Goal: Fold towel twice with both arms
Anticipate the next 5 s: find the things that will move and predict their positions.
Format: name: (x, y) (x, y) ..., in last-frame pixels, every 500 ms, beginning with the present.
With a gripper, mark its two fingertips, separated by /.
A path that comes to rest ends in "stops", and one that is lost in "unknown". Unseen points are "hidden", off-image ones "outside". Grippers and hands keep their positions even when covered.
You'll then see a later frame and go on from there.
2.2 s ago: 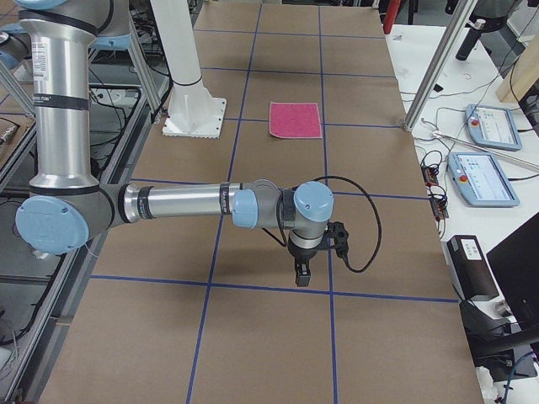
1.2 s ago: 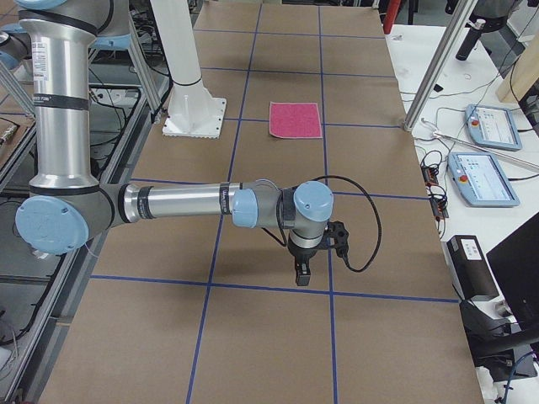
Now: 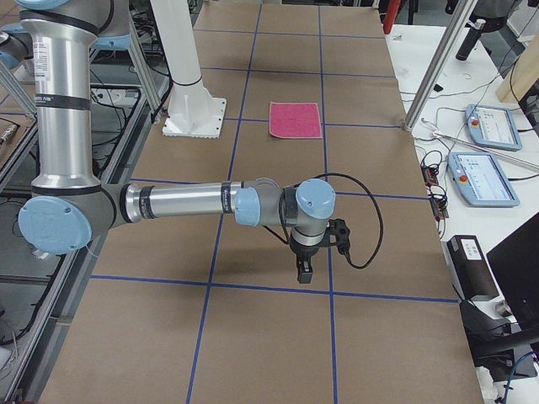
robot's left gripper: outside outside/(298, 5) (292, 22)/(297, 26) (286, 50)/(292, 55) (282, 60)/(289, 66) (282, 65)/(288, 71) (282, 66)/(289, 72) (282, 66)/(289, 72) (283, 66)/(289, 73) (282, 67)/(289, 73) (278, 79)/(285, 85)
robot's right gripper: (298, 249)/(301, 278) (302, 247)/(308, 275) (302, 222)/(307, 249) (301, 183)/(298, 206) (291, 154)/(282, 172) (283, 129)/(272, 144) (278, 123)/(267, 136) (278, 125)/(269, 135) (278, 127)/(269, 137) (274, 133)/(273, 134) (273, 133)/(273, 133)

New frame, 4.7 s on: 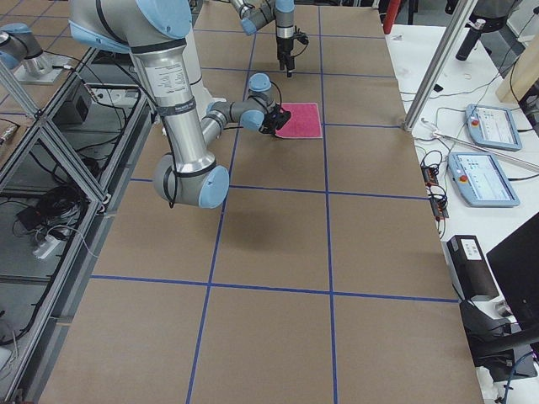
robot's left gripper: (282, 70)/(288, 77) (275, 87)/(282, 93) (272, 99)/(278, 103) (271, 100)/(276, 104) (272, 102)/(274, 104) (273, 103)/(273, 103) (272, 102)/(272, 102) (270, 101)/(270, 101) (267, 102)/(267, 102) (267, 102)/(267, 102) (272, 100)/(272, 100)
robot's right gripper: (273, 133)/(273, 133) (274, 133)/(273, 133) (273, 133)/(273, 133) (274, 133)/(273, 133) (274, 133)/(273, 133) (274, 133)/(274, 134) (273, 133)/(273, 133) (268, 132)/(268, 132) (262, 132)/(262, 133) (258, 131)/(258, 131) (266, 130)/(265, 130)

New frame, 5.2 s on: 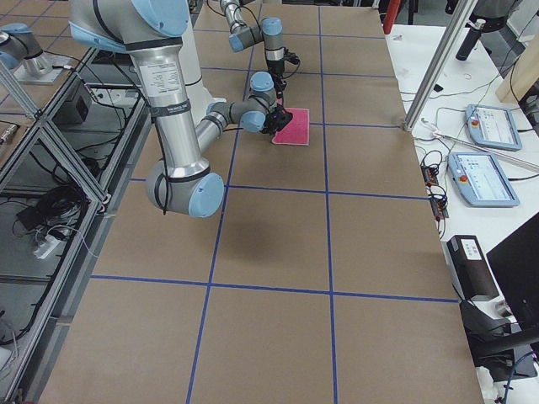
robot's left gripper: (280, 98)/(280, 98) (294, 100)/(294, 100) (300, 101)/(300, 101) (302, 101)/(302, 101) (304, 103)/(304, 103) (305, 103)/(305, 103) (303, 99)/(310, 102) stops
robot's right gripper: (274, 132)/(274, 132) (287, 134)/(287, 134) (298, 134)/(297, 134) (301, 136)/(301, 136) (302, 134)/(302, 134) (306, 133)/(305, 134) (312, 129)/(303, 137) (307, 128)/(293, 141) (292, 135)/(281, 143) stops

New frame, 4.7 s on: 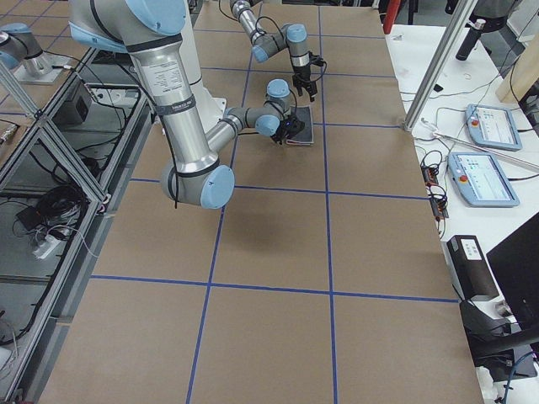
pink and grey towel: (300, 125) (300, 125) (300, 125) (297, 125) (291, 125) (284, 124) (277, 123) (269, 122) (267, 122) stops
robot's left gripper: (301, 95)/(312, 100) (301, 95)/(312, 100) (301, 94)/(312, 99) (301, 93)/(312, 98) (299, 90)/(310, 94) (298, 88)/(309, 92) (298, 89)/(308, 93) (297, 89)/(308, 93) (297, 89)/(308, 93) (295, 90)/(306, 94) (285, 89)/(293, 93)
robot's right gripper: (289, 136)/(280, 143) (289, 138)/(282, 143) (286, 140)/(286, 140) (285, 136)/(285, 136) (272, 128)/(272, 128) (257, 122)/(257, 122) (249, 116)/(249, 116) (245, 113)/(245, 113) (241, 110)/(241, 110) (243, 109)/(239, 112) (272, 107)/(258, 117)

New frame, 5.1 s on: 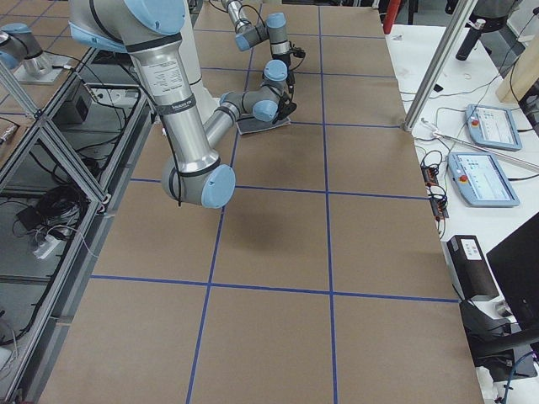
pink and grey towel: (264, 122) (264, 122) (264, 122) (265, 122) (266, 122) (266, 122) (267, 122) hidden hidden hidden (289, 124)
robot's left gripper: (283, 89)/(291, 93) (277, 94)/(281, 98) (277, 99)/(280, 102) (278, 102)/(280, 105) (280, 105)/(282, 107) (283, 107)/(284, 109) (284, 108)/(284, 108) (289, 108)/(289, 108) (302, 111)/(302, 111) (313, 112)/(315, 113) (310, 104)/(315, 108)
robot's right gripper: (278, 108)/(263, 119) (293, 116)/(280, 130) (296, 120)/(282, 134) (296, 122)/(282, 136) (295, 125)/(282, 138) stops

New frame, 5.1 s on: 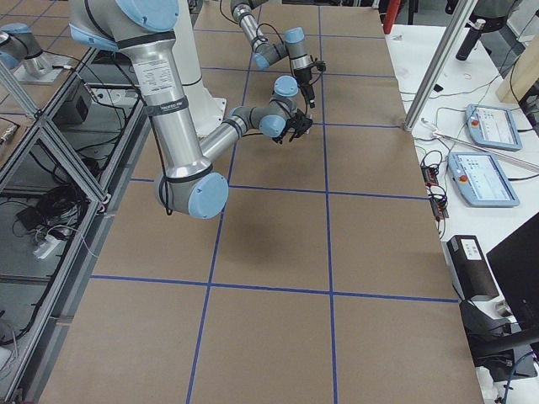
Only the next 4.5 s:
robot's left gripper: (308, 103)/(313, 107) (295, 97)/(299, 99) (281, 96)/(284, 97) (271, 101)/(273, 103) (263, 106)/(265, 107) (261, 108)/(263, 109) stops

